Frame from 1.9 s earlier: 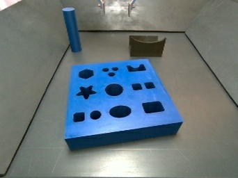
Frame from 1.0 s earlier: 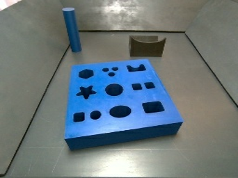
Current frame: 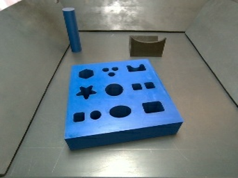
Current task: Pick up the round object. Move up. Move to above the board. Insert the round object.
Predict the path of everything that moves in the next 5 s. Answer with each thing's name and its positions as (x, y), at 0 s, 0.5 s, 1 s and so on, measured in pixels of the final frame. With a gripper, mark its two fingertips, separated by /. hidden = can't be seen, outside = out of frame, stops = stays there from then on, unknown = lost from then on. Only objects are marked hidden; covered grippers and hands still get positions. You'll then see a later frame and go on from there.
gripper: (85, 5)/(60, 4) (81, 12)/(56, 12) (74, 18)/(63, 19) (73, 19)/(62, 19) (72, 19)/(62, 20) (75, 19)/(64, 20) (78, 19)/(67, 20) stops

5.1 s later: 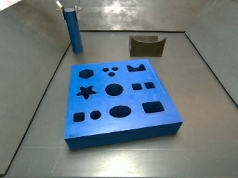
blue cylinder peg: (74, 31) (73, 22) (76, 16) (79, 11) (84, 6) (100, 5) (107, 4) (108, 4) (107, 5) (115, 17) (123, 30)
gripper: (78, 19)/(67, 20) (79, 10)/(68, 10) outside outside outside outside outside outside outside outside outside

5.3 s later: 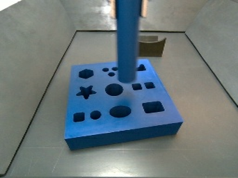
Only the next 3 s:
blue cylinder peg: (128, 37) (123, 45) (119, 53) (113, 56) (111, 60) (110, 70) (110, 77)
gripper: (141, 16)/(119, 17) (131, 25)/(110, 26) (128, 39)/(108, 41) (120, 41)/(100, 42) (121, 47)/(102, 48) (118, 55)/(100, 56) (123, 68)/(105, 68)

